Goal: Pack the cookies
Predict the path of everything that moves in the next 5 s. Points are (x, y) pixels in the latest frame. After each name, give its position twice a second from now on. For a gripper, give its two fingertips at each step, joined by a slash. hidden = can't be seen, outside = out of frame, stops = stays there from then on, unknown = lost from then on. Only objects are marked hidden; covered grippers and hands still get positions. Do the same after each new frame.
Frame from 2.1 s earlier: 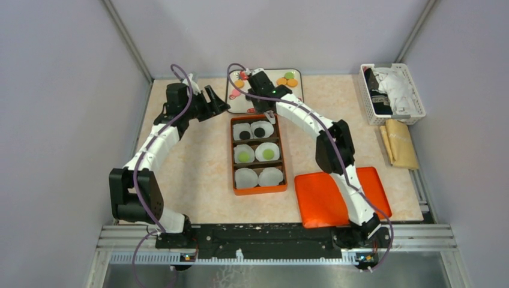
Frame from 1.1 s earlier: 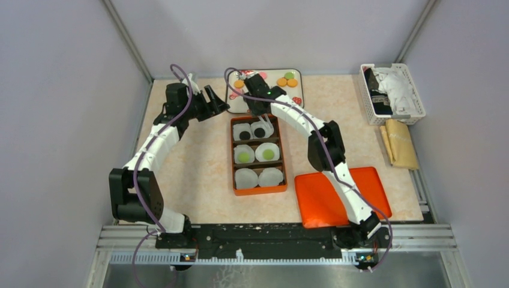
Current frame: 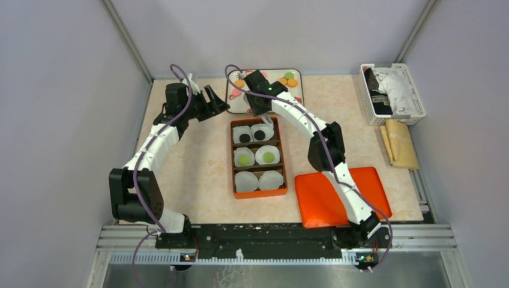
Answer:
metal tongs: (258, 102) (258, 102) (259, 100) (263, 111) (266, 142) (269, 173) (270, 189) (270, 189) (270, 188) (274, 165) (282, 123)
robot's right gripper: (257, 113)/(264, 111) (255, 112)/(264, 108) (258, 111)/(263, 109) (261, 101)/(267, 99) (264, 141)/(270, 137) (267, 184)/(273, 178) (268, 191)/(273, 186) (267, 193)/(274, 186) (267, 193)/(274, 185) (263, 173)/(271, 166) (284, 121)/(293, 118)

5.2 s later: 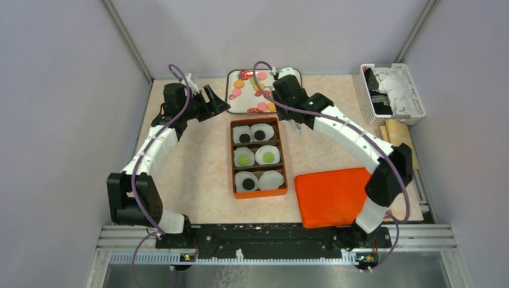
metal tongs: (285, 108) (277, 103) (277, 105) (279, 106) (280, 106) (276, 100) (280, 118) (283, 110) (282, 97) (280, 102) (280, 104)
robot's right gripper: (282, 112)/(291, 109) (277, 110)/(284, 108) (276, 115)/(284, 112) (280, 120)/(288, 117) (280, 119)/(289, 116) (276, 113)/(285, 110) (279, 122)/(287, 119) (283, 124)/(291, 121) (282, 111)/(291, 108) (279, 113)/(288, 110) (278, 117)/(288, 113)

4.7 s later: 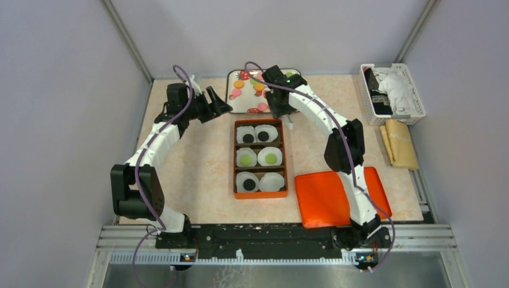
metal tongs: (280, 104) (281, 103) (282, 103) (284, 119) (288, 139) (292, 172) (293, 204) (293, 205) (293, 206) (296, 195) (308, 158)
round orange cookie: (271, 107) hidden hidden hidden (270, 125) (271, 150) (270, 181) (270, 182) stops
robot's right gripper: (279, 117)/(288, 114) (281, 116)/(290, 112) (285, 114)/(290, 112) (286, 110)/(292, 108) (290, 118)/(298, 115) (296, 181)/(303, 176) (290, 205)/(296, 200) (290, 205)/(297, 201) (289, 207)/(299, 202) (294, 203)/(295, 202) (299, 161)/(301, 160)

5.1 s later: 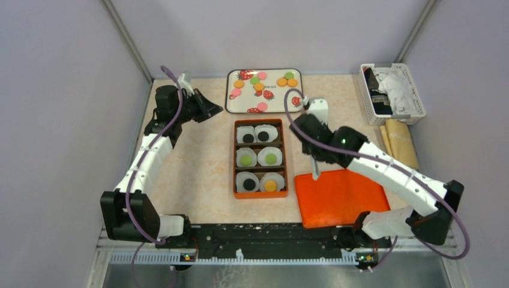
orange compartment box with paper cups: (261, 159) (261, 159) (261, 159) (261, 159) (261, 159) (261, 159) (261, 159) (261, 159) (260, 158) (253, 157) (246, 157)
metal tongs: (311, 148) (315, 114) (318, 107) (320, 114) (323, 121) stops
round orange cookie: (270, 185) (270, 185) (270, 185) (270, 185) (270, 185) (270, 185) (270, 185) (270, 185) (270, 185) (266, 182) (262, 180)
robot's left gripper: (222, 108)/(222, 108) (222, 103)/(222, 103) (227, 81)/(227, 81) (229, 90)/(229, 90) (223, 85)/(224, 85) (217, 78)/(217, 78) (229, 75)/(229, 75) (254, 146)/(254, 146) (250, 133)/(250, 133) (236, 132)/(236, 132) (214, 139)/(214, 139)
robot's right gripper: (310, 141)/(311, 141) (317, 122)/(319, 122) (320, 111)/(322, 111) (325, 121)/(326, 121) (322, 129)/(332, 128) (322, 119)/(335, 118) (318, 89)/(329, 90) (312, 126)/(324, 127) (325, 136)/(337, 136) (320, 140)/(332, 140) (290, 162)/(299, 159)

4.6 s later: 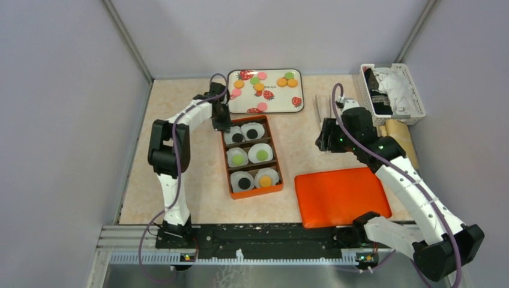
orange compartment box with paper cups: (251, 157) (244, 157) (237, 158) (242, 161) (250, 155) (256, 149) (259, 145) stops
round black cookie: (244, 183) (239, 183) (235, 183) (241, 188) (262, 176) (279, 165) (284, 157) (287, 153) stops
round orange cookie: (266, 181) (261, 179) (255, 177) (261, 181) (275, 163) (286, 148) (287, 140) (288, 136) stops
robot's left gripper: (229, 132)/(229, 132) (212, 142)/(212, 142) (209, 142)/(209, 142) (213, 144)/(213, 144) (219, 149)/(219, 149) (233, 158)/(233, 158) (234, 148)/(234, 148) (233, 133)/(243, 133) (233, 135)/(243, 137) (232, 140)/(242, 142) (231, 141)/(242, 143)
robot's right gripper: (318, 142)/(330, 142) (283, 166)/(288, 164) (262, 166)/(262, 166) (271, 177)/(271, 177) (288, 154)/(288, 154) (288, 133)/(288, 133) (289, 123)/(289, 123) (290, 150)/(297, 147) (303, 196)/(310, 194) (295, 203)/(301, 201) (288, 199)/(294, 197)

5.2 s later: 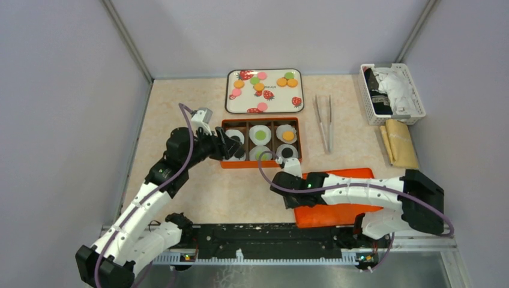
flat orange lid: (338, 198) (336, 198) (333, 197) (321, 192) (311, 186) (310, 184) (318, 188) (325, 184) (323, 182) (321, 177) (317, 169)
robot's left gripper: (231, 141)/(242, 143) (230, 143)/(241, 145) (232, 147)/(242, 149) (242, 146)/(253, 149) (264, 160)/(270, 162) (274, 166)/(278, 167) (281, 178)/(284, 178) (283, 181)/(286, 181) (287, 179)/(288, 179) (289, 173)/(290, 173) (287, 172)/(289, 172)
robot's right gripper: (288, 200)/(294, 199) (291, 204)/(292, 204) (292, 209)/(293, 209) (290, 197)/(290, 197) (292, 192)/(292, 192) (283, 190)/(283, 190) (279, 198)/(279, 198) (282, 201)/(282, 201) (275, 193)/(281, 186) (281, 194)/(291, 186) (288, 194)/(292, 192)

